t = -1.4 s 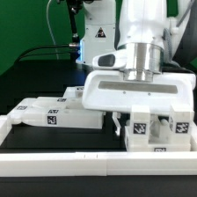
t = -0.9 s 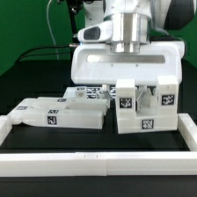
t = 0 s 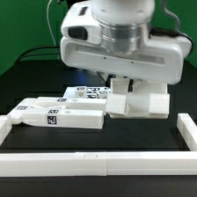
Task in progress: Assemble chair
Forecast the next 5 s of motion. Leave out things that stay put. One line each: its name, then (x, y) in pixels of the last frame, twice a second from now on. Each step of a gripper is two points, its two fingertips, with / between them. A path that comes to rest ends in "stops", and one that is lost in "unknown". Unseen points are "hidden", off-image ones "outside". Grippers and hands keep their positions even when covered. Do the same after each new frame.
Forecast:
white chair seat with two legs: (139, 99) (140, 101) (142, 104) (144, 106) (145, 108) (141, 111) (143, 113) (151, 114) (159, 116) (159, 119) (154, 122)
gripper: (111, 87)/(128, 89) (116, 92)/(133, 96) (110, 95)/(127, 95) (112, 95)/(129, 95) (113, 97)/(131, 97) (110, 96)/(127, 99) (113, 94)/(130, 96) (117, 95)/(134, 96) (128, 98)/(145, 99) (130, 107)/(146, 109) (122, 107)/(137, 110)

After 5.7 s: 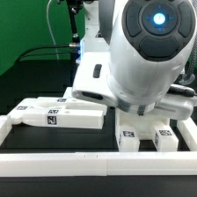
gripper: (120, 108)/(135, 111) (111, 105)/(145, 111) (109, 96)/(148, 100) (101, 79)/(141, 81) (88, 81)/(126, 76) (77, 83)/(115, 77) (59, 91)/(90, 82) (62, 97)/(88, 87) (67, 102)/(88, 90) (65, 110)/(74, 96) (63, 113)/(72, 99)

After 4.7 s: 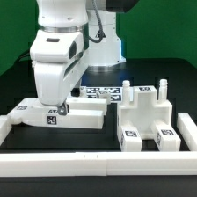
white chair backrest: (58, 112) (58, 112) (58, 112) (58, 109) (59, 91) (82, 60) (114, 57) (130, 63) (141, 68) (147, 70) (148, 75)
gripper: (64, 112)/(74, 97) (57, 118)/(66, 103) (61, 127)/(71, 111) (61, 123)/(67, 116) (52, 103)/(60, 98) (67, 65)/(77, 61) (92, 60)/(104, 57) (97, 66)/(111, 64) (106, 72)/(121, 71) (119, 73)/(135, 72) (117, 77)/(132, 76)

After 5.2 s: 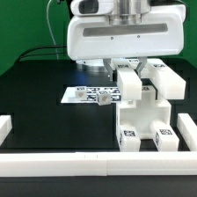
white chair seat with two legs: (145, 118) (148, 120) (155, 122) (159, 123) (161, 123) stops
white chair backrest: (147, 77) (149, 86) (156, 88) (160, 93) (161, 98) stops
gripper: (117, 80)/(132, 79) (118, 88)/(133, 87) (127, 90)/(143, 89) (126, 91)/(148, 90) (118, 89)/(154, 88) (102, 70)/(137, 67) (89, 67)/(123, 64) (84, 69)/(116, 66) (83, 68)/(111, 62) (89, 76)/(115, 69) (90, 81)/(116, 75)

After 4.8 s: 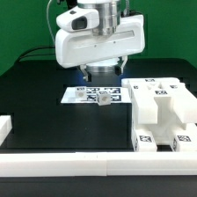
white cube nut: (103, 98) (103, 98) (103, 98) (95, 92) (87, 87) (76, 91) (74, 93) (67, 107) (61, 108) (59, 109) (59, 109)
gripper: (91, 80)/(116, 74) (90, 90)/(114, 85) (86, 101)/(110, 97) (93, 99)/(103, 97) (84, 90)/(93, 87) (78, 92)/(83, 87) (78, 95)/(77, 89) (74, 108)/(69, 103) (67, 108)/(59, 103) (68, 109)/(52, 102) (63, 103)/(46, 91)

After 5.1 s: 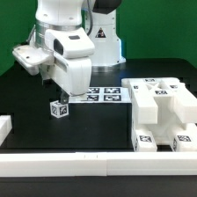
white cube nut: (59, 109) (59, 109) (59, 109) (59, 109) (59, 109) (59, 109) (59, 109) (59, 109) hidden hidden (66, 88)
gripper: (62, 102)/(47, 89) (52, 100)/(49, 86) (38, 97)/(56, 85) (27, 94)/(57, 89) (30, 94)/(60, 95) (52, 95)/(71, 102) (44, 92)/(64, 97) (42, 95)/(60, 100) (49, 101)/(65, 108) (52, 104)/(66, 110) (57, 102)/(64, 105)

